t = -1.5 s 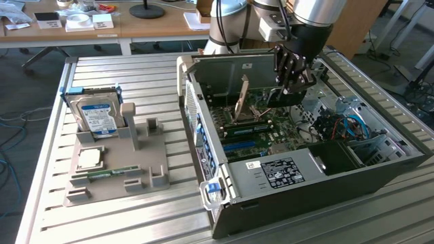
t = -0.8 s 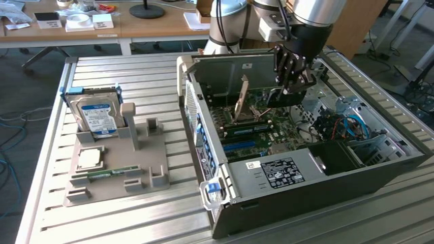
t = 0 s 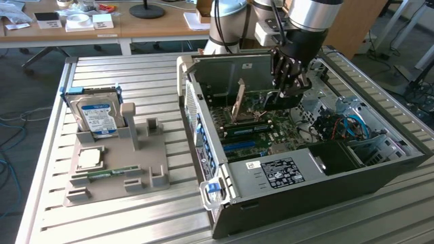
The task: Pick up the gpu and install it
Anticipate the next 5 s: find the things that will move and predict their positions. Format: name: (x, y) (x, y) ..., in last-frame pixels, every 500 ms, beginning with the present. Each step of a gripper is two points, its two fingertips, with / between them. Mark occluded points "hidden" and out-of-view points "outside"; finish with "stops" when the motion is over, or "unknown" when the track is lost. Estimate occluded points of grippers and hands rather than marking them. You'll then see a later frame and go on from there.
graphics card with metal bracket: (267, 103) (265, 105) (264, 108) (263, 110) (262, 112) (261, 113) (261, 114) (260, 114) stops
gripper: (274, 97)/(277, 102) (274, 99)/(276, 104) (272, 102)/(275, 107) (270, 105)/(273, 110) (270, 106)/(273, 111) (270, 107)/(273, 112) (270, 108)/(272, 114) (269, 109)/(271, 115) (269, 110)/(271, 115) (268, 111)/(271, 117) (267, 113)/(270, 119)

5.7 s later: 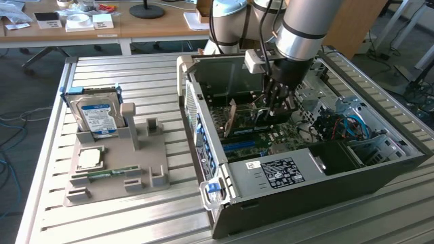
graphics card with metal bracket: (257, 119) (256, 120) (255, 121) (254, 123) (253, 123) (252, 124) (251, 125) (250, 126) (249, 126) stops
gripper: (265, 113)/(268, 119) (265, 114)/(267, 119) (264, 116)/(266, 121) (263, 117)/(265, 122) (262, 118)/(265, 123) (261, 119)/(263, 124) (260, 120)/(263, 125) (259, 120)/(262, 126) (258, 121)/(260, 127) stops

